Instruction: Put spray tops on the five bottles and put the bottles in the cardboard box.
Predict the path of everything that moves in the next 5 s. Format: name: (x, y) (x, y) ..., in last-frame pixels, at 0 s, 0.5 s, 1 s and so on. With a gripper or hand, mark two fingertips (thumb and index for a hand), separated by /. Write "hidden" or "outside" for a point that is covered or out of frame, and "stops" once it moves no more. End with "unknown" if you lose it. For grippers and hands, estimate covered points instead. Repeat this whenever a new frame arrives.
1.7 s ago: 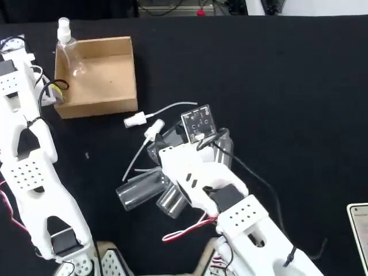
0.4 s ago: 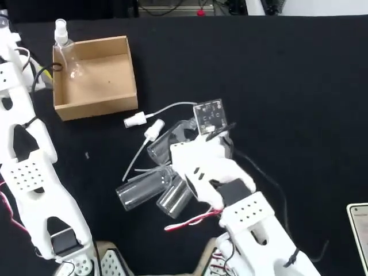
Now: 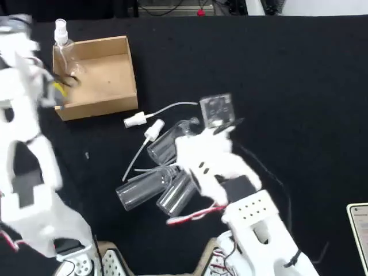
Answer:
clear plastic bottle: (145, 188) (145, 188) (145, 188) (145, 188) (145, 188) (140, 189) (95, 183) (88, 191) stops
left gripper: (68, 97)/(59, 107) (132, 174)/(118, 171) (159, 197)/(140, 183) (163, 197)/(142, 178) (159, 194)/(143, 176) (156, 198)/(141, 180) (110, 189)/(94, 171) (105, 194)/(89, 177) (106, 193)/(90, 176) stops
right gripper: (184, 137)/(200, 129) (233, 132)/(248, 130) (254, 133)/(269, 135) (257, 132)/(271, 135) (257, 132)/(271, 135) (257, 132)/(271, 135) (241, 135)/(258, 133) (239, 133)/(255, 132) stops

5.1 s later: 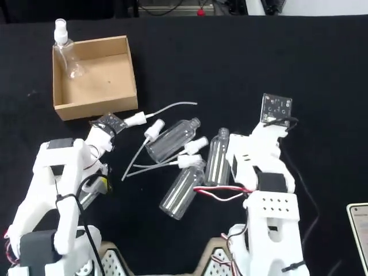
clear plastic bottle: (89, 190) (86, 176) (83, 177) (80, 175) (71, 177) (71, 177) (71, 177) (71, 177) (71, 177) (69, 178) (68, 178)
white spray top with curved tube: (153, 114) (153, 114) (153, 114) (153, 114) (153, 114) (153, 115) (153, 117) (151, 122) (150, 122) (151, 122) (154, 125)
white spray top with straight tube: (147, 143) (147, 143) (147, 143) (147, 143) (147, 143) (146, 143) (143, 145) (146, 149) (146, 149) (146, 149) (151, 152)
left gripper: (108, 191)/(90, 174) (109, 159)/(75, 158) (102, 156)/(68, 160) (96, 152)/(64, 158) (86, 152)/(55, 161) (86, 152)/(55, 161) (86, 152)/(55, 161) (85, 152)/(55, 161) (85, 152)/(55, 161) (82, 152)/(53, 162) (81, 152)/(52, 162)
right gripper: (238, 133)/(255, 133) (215, 138)/(232, 132) (174, 138)/(191, 128) (155, 130)/(174, 118) (139, 126)/(154, 111) (137, 130)/(147, 111) (138, 140)/(142, 115) (142, 144)/(140, 120) (145, 144)/(139, 123) (145, 142)/(138, 128) (146, 140)/(139, 129)

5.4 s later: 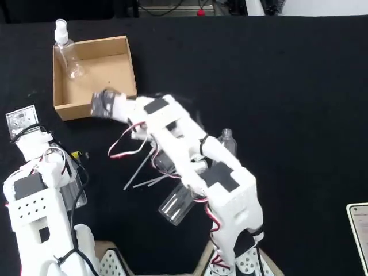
clear plastic bottle: (68, 178) (68, 178) (94, 174) (120, 169) (142, 166) stops
white spray top with curved tube: hidden hidden hidden hidden (186, 53) (179, 59) (173, 65) (168, 71) (167, 76) (164, 92) (161, 111)
left gripper: (81, 152)/(52, 162) (81, 152)/(52, 162) (111, 156)/(82, 156) (141, 161)/(113, 151) (166, 164)/(137, 146) (167, 165)/(138, 147) (167, 165)/(138, 147) stops
right gripper: (144, 126)/(138, 115) (148, 57)/(161, 51) (158, 44)/(175, 40) (168, 30)/(189, 29) (175, 20)/(198, 22) (167, 28)/(190, 30) (159, 36)/(182, 38) (154, 43)/(177, 44) (153, 48)/(175, 48) (150, 67)/(173, 65) (148, 89)/(170, 86)

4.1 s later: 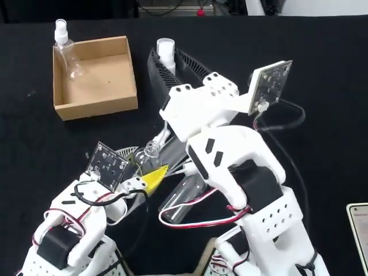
clear plastic bottle: (143, 168) (143, 168) (143, 168) (143, 168) (141, 169) (138, 170) (137, 171) (137, 171) (128, 155) (116, 135) (104, 116)
white spray top with curved tube: (167, 77) (164, 96) (161, 115) (158, 133) (154, 140) (151, 147) (147, 150) (143, 151) (131, 135) (117, 116) (103, 96)
left gripper: (168, 166)/(139, 147) (168, 167)/(139, 147) (168, 168)/(139, 148) (168, 168)/(140, 148) (164, 170)/(136, 147) (160, 171)/(133, 146) (157, 172)/(131, 146) (156, 174)/(130, 146) (147, 153)/(119, 130) (136, 125)/(105, 111) (126, 98)/(91, 91)
right gripper: (152, 49)/(175, 48) (150, 71)/(172, 69) (147, 93)/(169, 90) (145, 115)/(167, 110) (141, 121)/(156, 116) (136, 126)/(146, 122) (131, 131)/(138, 126) (125, 136)/(131, 130) (139, 137)/(145, 132) (158, 138)/(164, 133) (177, 138)/(183, 134)

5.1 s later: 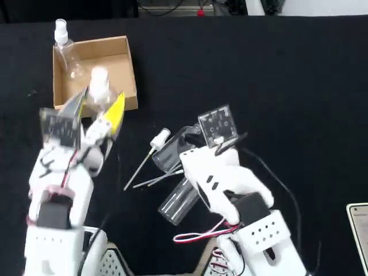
clear plastic bottle: (102, 112) (108, 94) (114, 76) (117, 68) (115, 56) (113, 52) (114, 51) (116, 49) stops
white spray top with curved tube: (100, 92) (107, 74) (113, 57) (117, 50) (113, 39) (111, 35) (111, 34) (113, 32) (113, 33) (114, 32) (115, 30)
left gripper: (124, 92)/(88, 87) (127, 77)/(94, 72) (131, 61)/(100, 58) (133, 55)/(103, 51) (130, 39)/(102, 38) (128, 33)/(100, 35) (128, 32)/(100, 34) (128, 32)/(101, 33) (129, 33)/(102, 34) (131, 33)/(102, 34) (134, 34)/(101, 34)
human hand: outside outside (72, 275)/(87, 268) (52, 275)/(69, 274) (72, 260)/(90, 252) (76, 242)/(92, 233) (83, 226)/(97, 221) (86, 214)/(98, 213) (86, 213)/(99, 213) (82, 213)/(98, 213) (76, 214)/(92, 213)

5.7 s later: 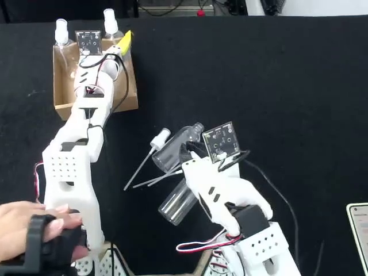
clear plastic bottle: (116, 49) (117, 49) (117, 49) (117, 49) (117, 49) (117, 49) (117, 49) (119, 51) (121, 52) stops
white spray top with curved tube: (113, 31) (113, 32) (113, 32) (113, 32) (113, 32) (113, 32) (113, 32) (115, 33) (117, 34) stops
left gripper: (131, 30)/(98, 32) (131, 35)/(98, 34) (129, 36)/(95, 36) (119, 45)/(92, 46) (82, 41)/(60, 44) (102, 72)/(84, 71) (123, 88)/(109, 85) (129, 89)/(115, 87) (131, 89)/(116, 86) (135, 92)/(121, 90) (154, 111)/(137, 109)
right gripper: (182, 144)/(188, 141) (182, 144)/(188, 141) (182, 144)/(188, 141) (182, 144)/(188, 141) (182, 144)/(188, 141) (182, 144)/(188, 141) (182, 144)/(188, 141) (182, 144)/(188, 141) (182, 144)/(188, 141) (186, 143)/(192, 140) (203, 137)/(210, 135)
human hand: (62, 222)/(81, 219) (66, 224)/(84, 220) (58, 249)/(78, 244) outside outside outside outside outside outside outside outside

